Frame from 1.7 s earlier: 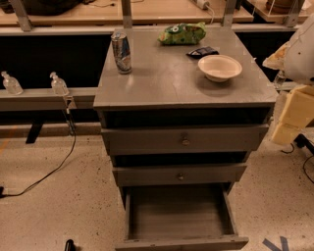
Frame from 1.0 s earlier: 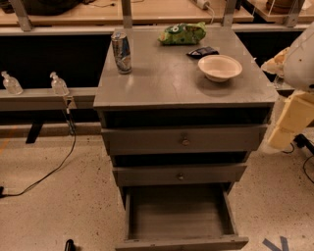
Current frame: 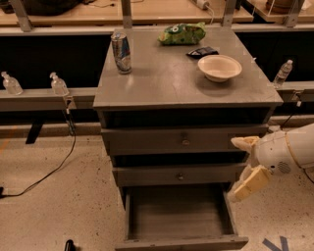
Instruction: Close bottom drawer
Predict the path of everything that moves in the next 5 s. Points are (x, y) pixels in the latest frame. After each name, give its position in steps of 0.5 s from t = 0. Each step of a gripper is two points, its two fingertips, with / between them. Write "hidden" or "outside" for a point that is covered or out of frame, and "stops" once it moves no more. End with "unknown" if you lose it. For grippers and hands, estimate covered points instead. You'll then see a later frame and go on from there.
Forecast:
white gripper with yellow fingers: (232, 141)/(229, 198) (227, 145)/(222, 200) (213, 157)/(208, 212) (199, 170)/(195, 224) (193, 175)/(192, 229) (194, 189)/(198, 244) (196, 202)/(204, 249) (196, 209)/(206, 249) (195, 210)/(203, 249) (196, 211)/(201, 249) (198, 215)/(203, 249)

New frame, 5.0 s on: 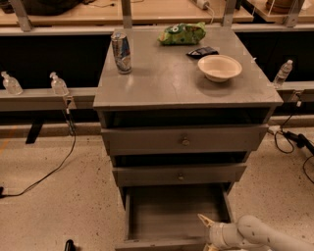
white gripper with yellow fingers: (198, 215)/(203, 249) (201, 217)/(204, 249) (201, 214)/(204, 249) (201, 211)/(203, 249) (200, 212)/(203, 249) (198, 216)/(201, 249) (197, 224)/(198, 246) (197, 224)/(196, 241) (197, 213)/(196, 240) (196, 202)/(195, 240) (192, 201)/(192, 240)

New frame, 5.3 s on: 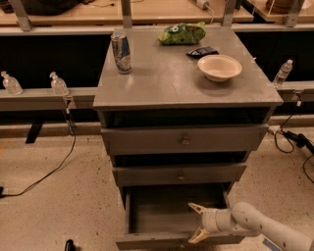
white gripper with yellow fingers: (188, 204)/(189, 242) (187, 219)/(188, 239) (186, 233)/(186, 236) (190, 239)/(190, 242) (192, 244)/(193, 247) (195, 244)/(195, 246) stops

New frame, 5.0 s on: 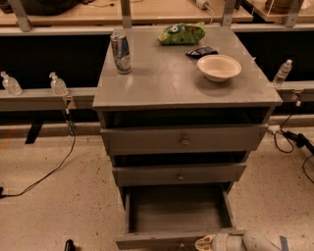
white gripper with yellow fingers: (195, 244)/(196, 246) (195, 244)/(196, 246) (195, 244)/(196, 246) (195, 244)/(196, 246) (195, 243)/(195, 249) (196, 241)/(195, 249) (197, 239)/(196, 249) (195, 239)/(194, 247) (193, 239)/(193, 241) (192, 237)/(192, 239) (191, 235)/(191, 237)

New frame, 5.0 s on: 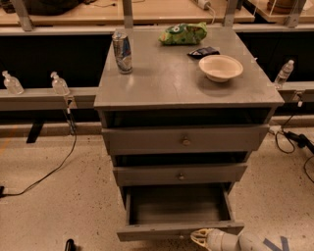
grey drawer with round knob: (178, 207) (178, 207) (178, 206) (178, 206) (178, 206) (178, 206) (178, 206) (177, 202) stops
white gripper with yellow fingers: (191, 235)/(191, 237) (190, 236)/(190, 238) (187, 237)/(187, 240) (188, 239)/(188, 242) (189, 242)/(189, 244) (190, 242)/(190, 245) (189, 240)/(189, 242) (188, 230)/(189, 233) (188, 226)/(188, 229) (189, 230)/(189, 232) (190, 237)/(190, 239)

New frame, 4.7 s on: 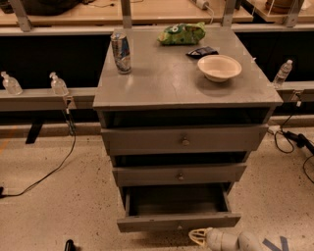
grey drawer with round knob: (177, 200) (177, 200) (177, 200) (177, 199) (177, 197) (177, 195) (177, 194) (177, 194) (177, 194) (176, 192) (176, 188)
white gripper with yellow fingers: (189, 233)/(189, 236) (190, 239)/(190, 241) (191, 234)/(191, 237) (191, 227)/(191, 229) (190, 221)/(190, 224) (190, 219)/(190, 221) (191, 227)/(191, 229) (192, 234)/(192, 236) (191, 227)/(191, 229) (190, 217)/(190, 219) (190, 211)/(190, 214)

